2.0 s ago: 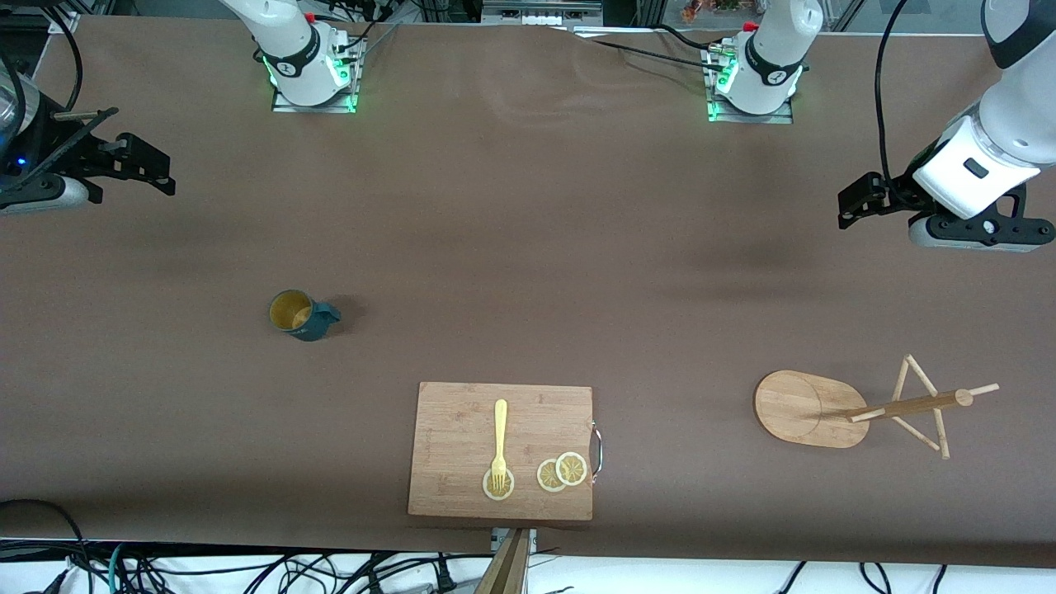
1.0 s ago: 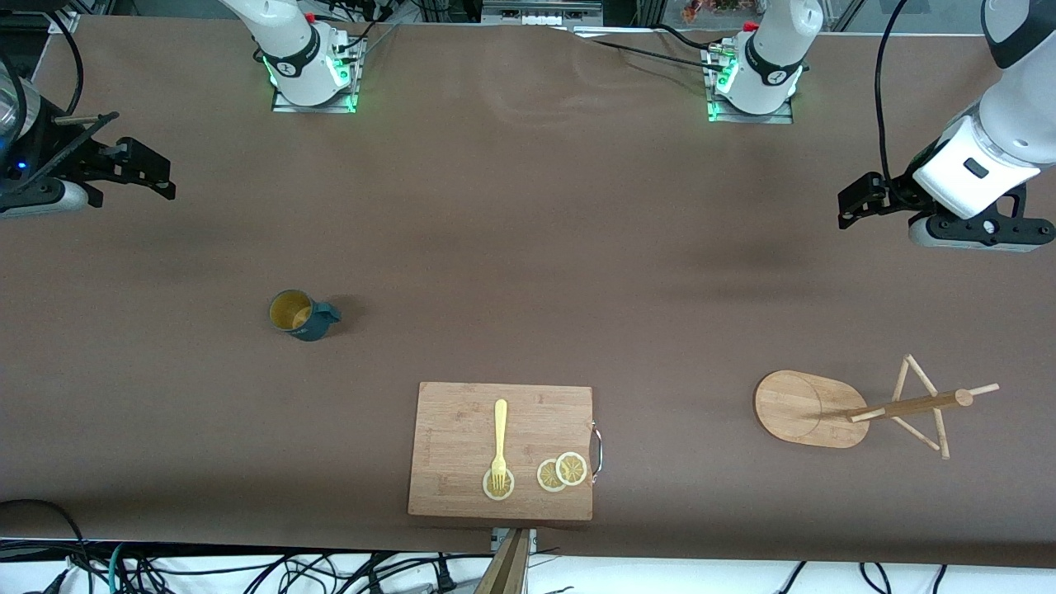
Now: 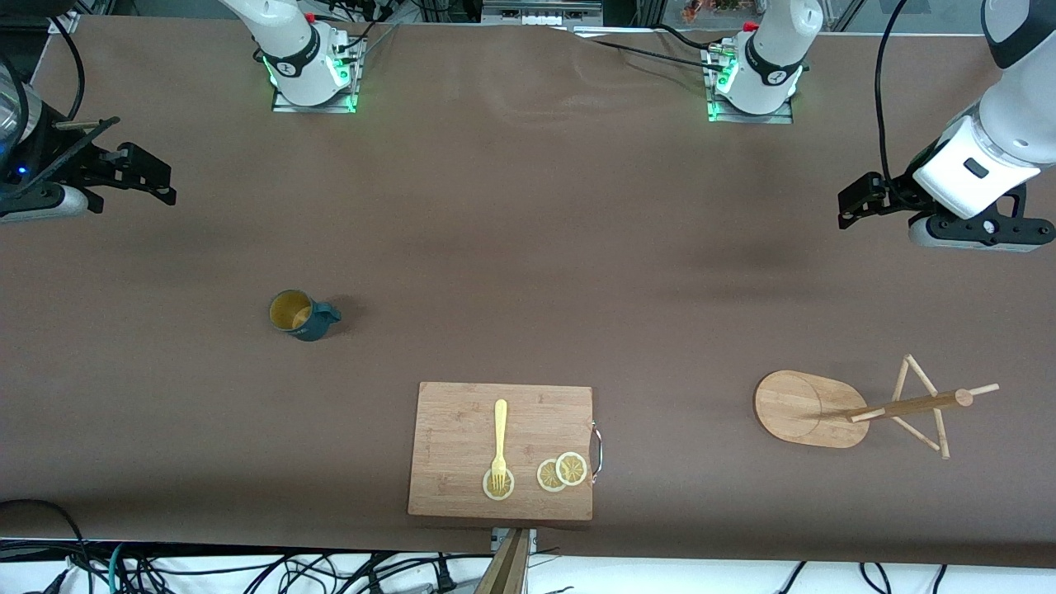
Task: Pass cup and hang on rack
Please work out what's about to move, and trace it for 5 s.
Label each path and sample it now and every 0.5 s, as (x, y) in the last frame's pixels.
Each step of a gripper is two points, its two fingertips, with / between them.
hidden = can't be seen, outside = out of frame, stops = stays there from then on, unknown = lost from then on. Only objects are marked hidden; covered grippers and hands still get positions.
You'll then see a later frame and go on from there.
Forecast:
teal mug with yellow interior: (304, 315) (304, 315) (304, 315) (304, 315) (304, 315) (304, 315) (304, 315) (304, 315) (309, 316) (318, 316) (360, 323)
robot's right gripper: (104, 206)/(170, 199) (108, 210)/(174, 203) (129, 214)/(194, 204) (129, 218)/(194, 208) (128, 218)/(193, 209) (152, 234)/(213, 225) (205, 311)/(254, 305) (233, 324)/(278, 319) (251, 315)/(285, 310) (280, 315)/(286, 314) (328, 329)/(331, 328)

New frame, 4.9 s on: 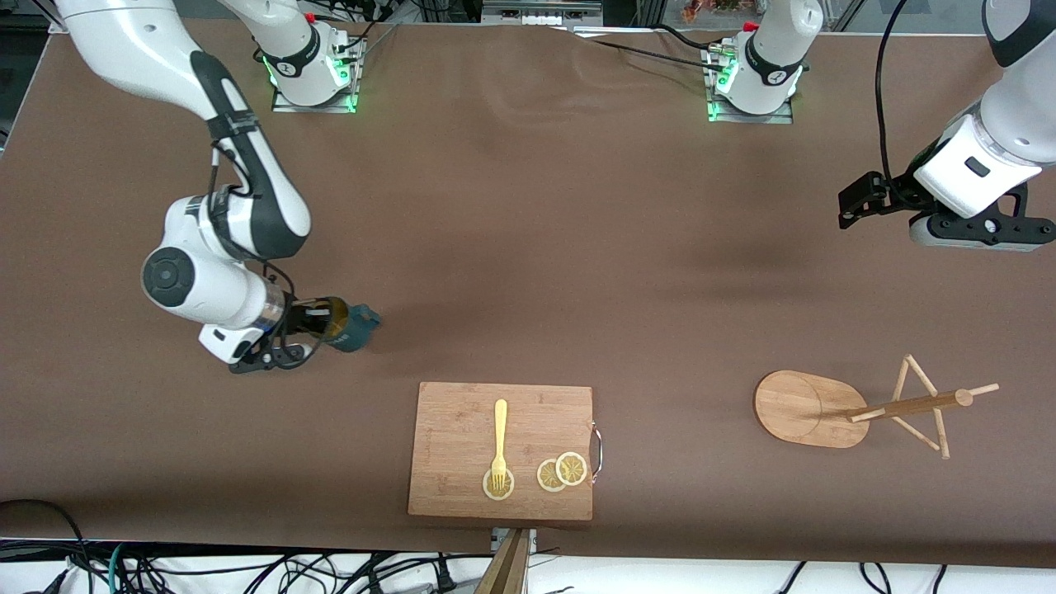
teal mug with yellow interior: (345, 325) (471, 306) (576, 270) (599, 252) stops
robot's left gripper: (843, 222)/(907, 226) (843, 222)/(907, 226) (843, 222)/(907, 226) (835, 216)/(899, 221) (826, 213)/(888, 219) (770, 200)/(828, 217) (734, 207)/(772, 246) (696, 226)/(710, 273) (657, 240)/(660, 284) (639, 232)/(639, 275) (620, 233)/(622, 273)
robot's right gripper: (319, 328)/(321, 328) (445, 307)/(447, 307) (549, 268)/(551, 268) (576, 248)/(578, 249) (567, 248)/(582, 250) (549, 239)/(579, 244) (385, 259)/(444, 265) (184, 259)/(245, 263) (140, 217)/(197, 219) (154, 233)/(210, 234) (115, 210)/(178, 212)

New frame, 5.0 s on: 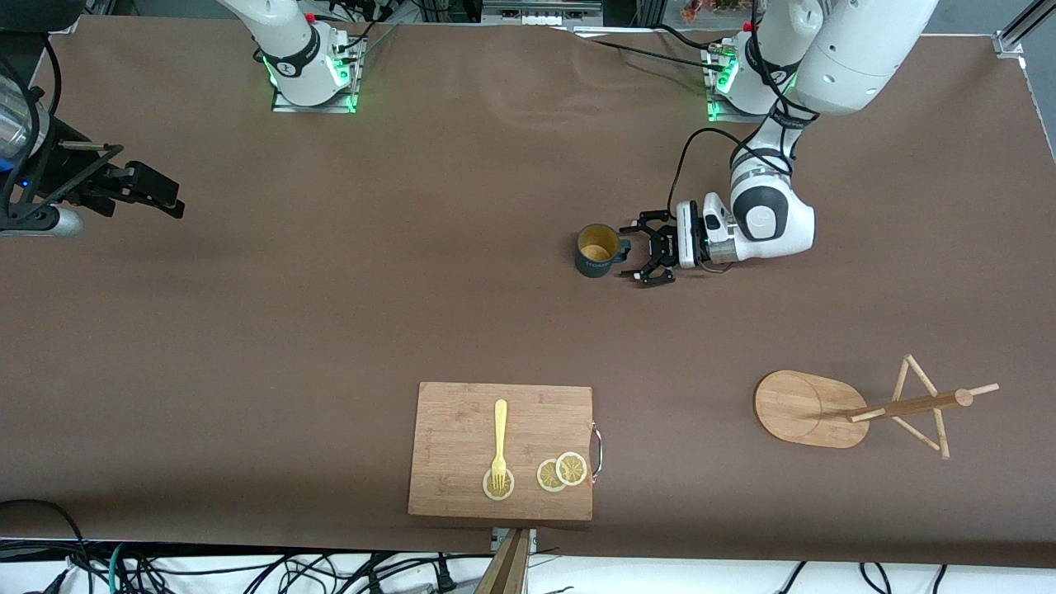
teal mug with yellow interior: (601, 251) (599, 251) (603, 261) (634, 272) (694, 268) (745, 247) (793, 237) (827, 258) (861, 297) (879, 318) (892, 338)
robot's left gripper: (619, 234)/(621, 273) (614, 248)/(615, 259) (617, 253)/(618, 262) (642, 262)/(644, 272) (715, 257)/(717, 268) (760, 230)/(760, 240) (812, 217)/(810, 226) (843, 234)/(840, 240) (877, 270)/(871, 273) (896, 293)/(888, 293) (913, 309)/(905, 308)

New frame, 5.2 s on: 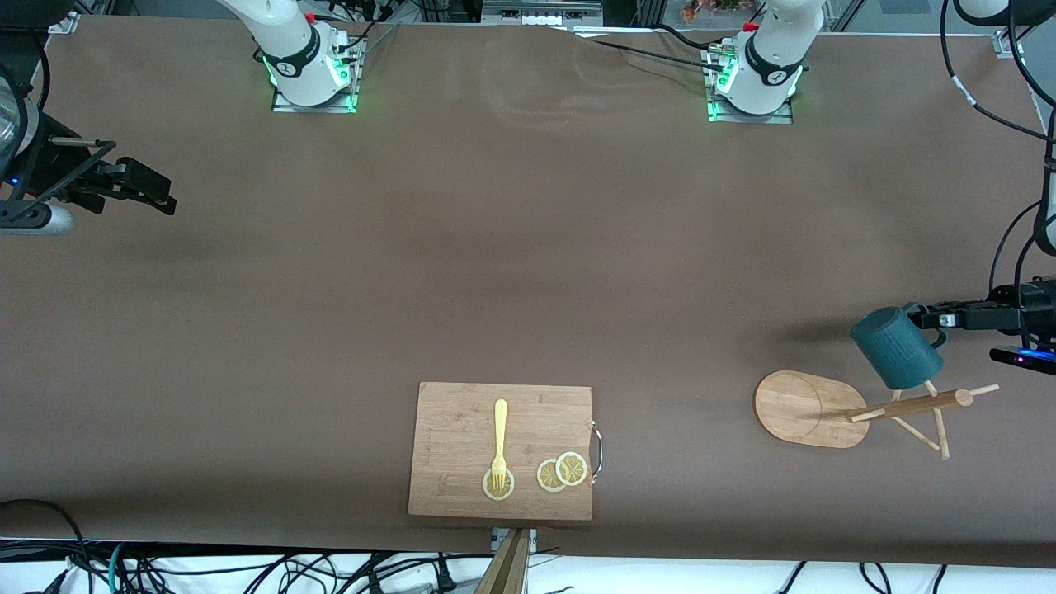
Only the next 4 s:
teal mug with yellow interior: (898, 346) (902, 359) (909, 363) (900, 368) stops
robot's left gripper: (917, 319)/(908, 318) (923, 335)/(913, 333) (935, 338)/(923, 335) (967, 341)/(922, 332) (968, 321)/(933, 316) (951, 285)/(960, 284) (907, 272)/(956, 283) (849, 254)/(913, 269) (837, 265)/(901, 279)

